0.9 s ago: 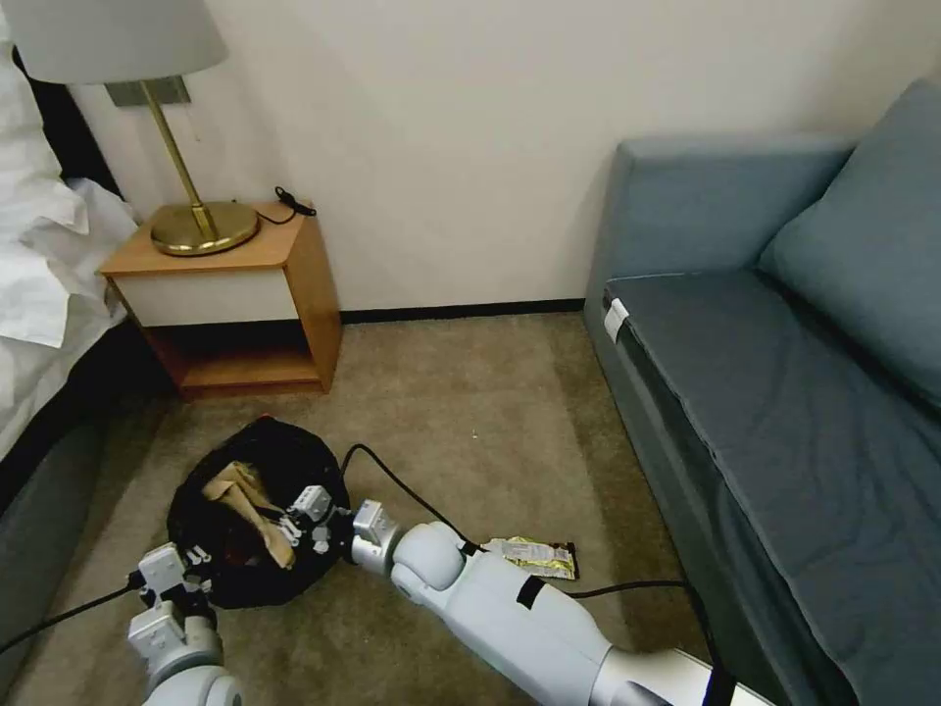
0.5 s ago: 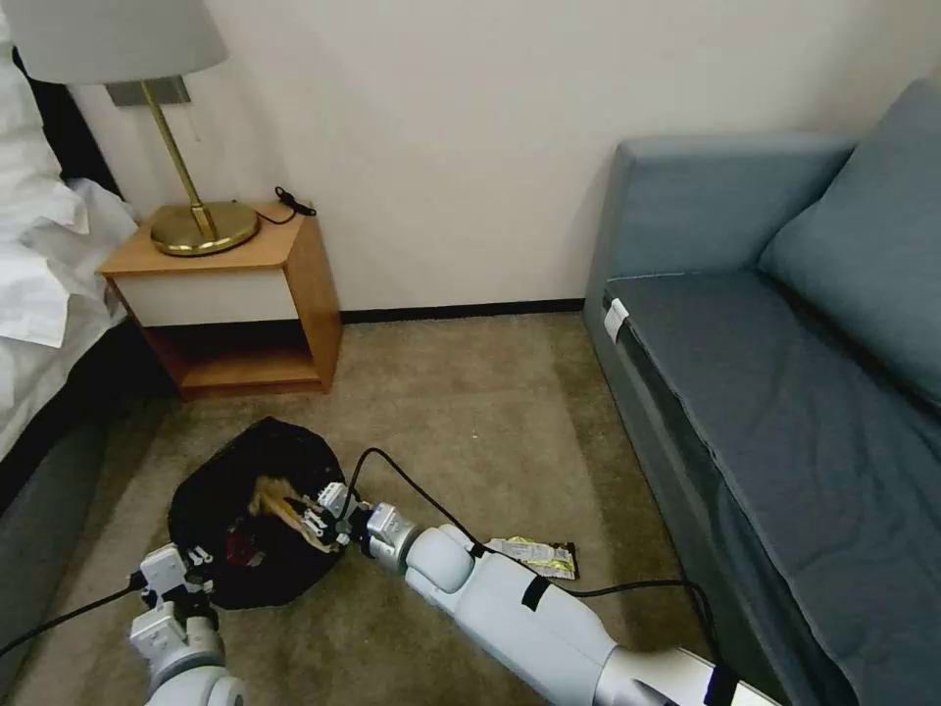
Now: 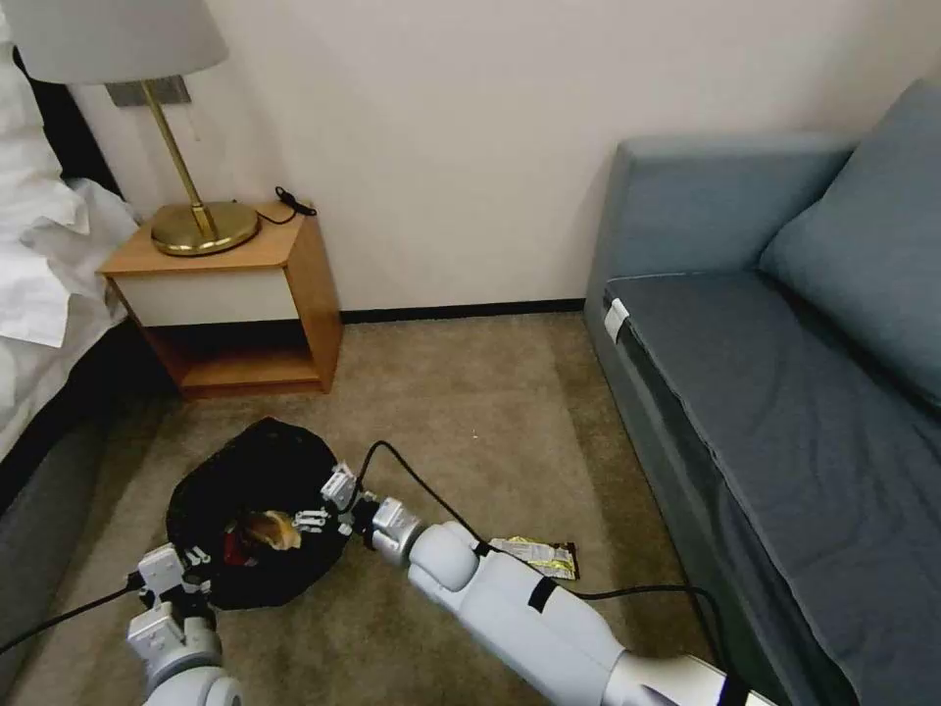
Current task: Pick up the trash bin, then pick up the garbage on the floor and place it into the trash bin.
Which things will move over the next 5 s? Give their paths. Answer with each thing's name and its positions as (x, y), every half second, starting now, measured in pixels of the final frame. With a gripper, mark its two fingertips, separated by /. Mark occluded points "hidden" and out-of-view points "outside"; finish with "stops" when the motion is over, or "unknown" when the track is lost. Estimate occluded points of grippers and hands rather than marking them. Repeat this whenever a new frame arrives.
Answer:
yellow and silver snack wrapper: (526, 557) (526, 557) (526, 557) (526, 557) (525, 557) (523, 552) (514, 546) (472, 511) (381, 453) (312, 474) (262, 507)
robot's right gripper: (310, 463)/(278, 501) (403, 471)/(370, 521) (481, 532)/(456, 584) (507, 535)/(480, 580) (535, 530)/(505, 567) (526, 543)/(512, 562) (510, 543)/(510, 543) (477, 513)/(477, 513) (382, 435)/(382, 435) (274, 518)/(274, 518) (265, 504)/(264, 504)

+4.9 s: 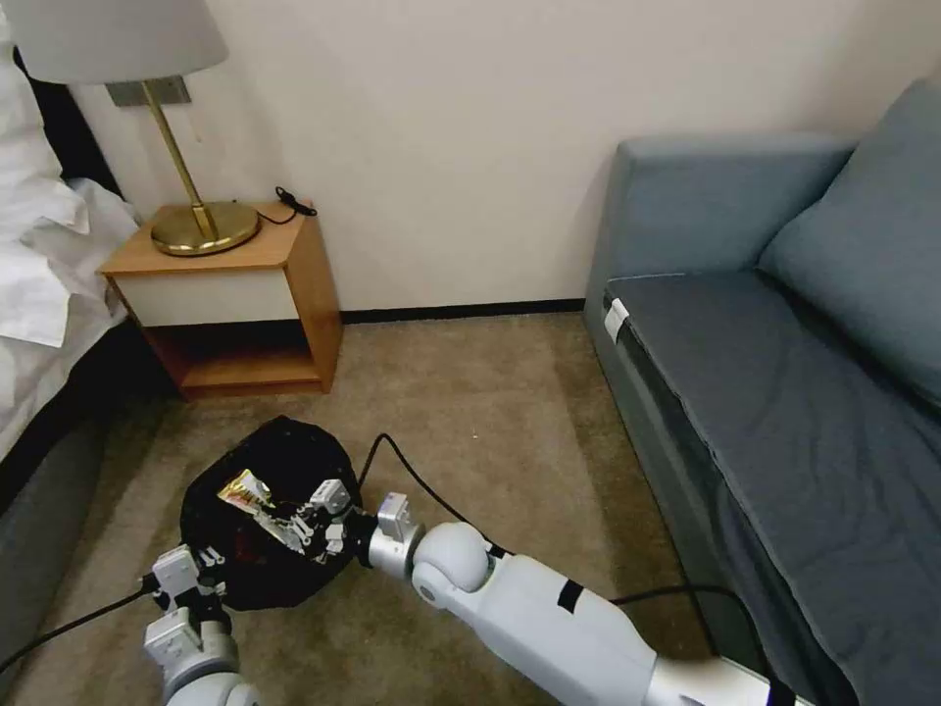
trash bin with black liner: (271, 513) (271, 513) (271, 514) (271, 514) (268, 512) (265, 501) (250, 501) stops
crumpled brown paper: (285, 524) (285, 524) (284, 525) hidden hidden (297, 490) (283, 493) (275, 486) (276, 477) stops
yellow and silver snack wrapper: (262, 507) (262, 505) (274, 498) (279, 496) (282, 497) (289, 502) (274, 510) (261, 504) (260, 494) stops
red packet: (249, 547) (249, 546) (249, 547) (248, 545) (251, 543) (269, 538) (263, 543) hidden hidden hidden hidden
robot's left gripper: (193, 528)/(195, 528) (192, 529)/(193, 528) (193, 531)/(195, 530) (191, 529)/(193, 528) (190, 529)/(192, 528) (200, 536)/(201, 534) (195, 561)/(197, 559) (169, 575)/(195, 543) (98, 569)/(161, 511) (135, 458)/(217, 430) (154, 460)/(239, 440)
robot's right gripper: (267, 508)/(267, 509) (267, 502)/(267, 503) (294, 477)/(280, 493) (294, 462)/(255, 505) (348, 414)/(298, 453) (428, 378)/(379, 403) (424, 404)/(375, 429) (430, 419)/(380, 446) (457, 411)/(407, 437) (505, 410)/(453, 425) (531, 423)/(482, 423)

